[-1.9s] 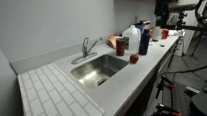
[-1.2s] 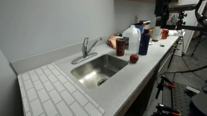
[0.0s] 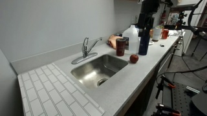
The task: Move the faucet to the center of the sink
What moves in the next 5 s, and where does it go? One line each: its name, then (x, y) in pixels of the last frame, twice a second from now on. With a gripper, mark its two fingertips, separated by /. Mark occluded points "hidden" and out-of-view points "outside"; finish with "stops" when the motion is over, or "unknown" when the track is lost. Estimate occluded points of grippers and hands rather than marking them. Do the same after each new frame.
gripper: (147, 36)/(141, 37) (146, 36)/(140, 37) (135, 27)/(128, 28) (117, 25)/(110, 26) (109, 26)/(101, 26) (108, 27)/(101, 27) (103, 31)/(95, 32) (98, 32)/(90, 33) (97, 37)/(90, 39) (98, 40)/(90, 42) (102, 41)/(95, 43)

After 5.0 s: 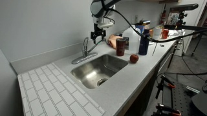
gripper: (102, 41)/(95, 43) (104, 42)/(97, 45) (104, 44)/(98, 47) (101, 46)/(94, 49) (99, 47)/(92, 51) (99, 48)/(91, 51) (99, 48)/(91, 51) (97, 46)/(90, 51) (94, 45)/(87, 50) (92, 45)/(85, 50) (92, 45)/(85, 50)

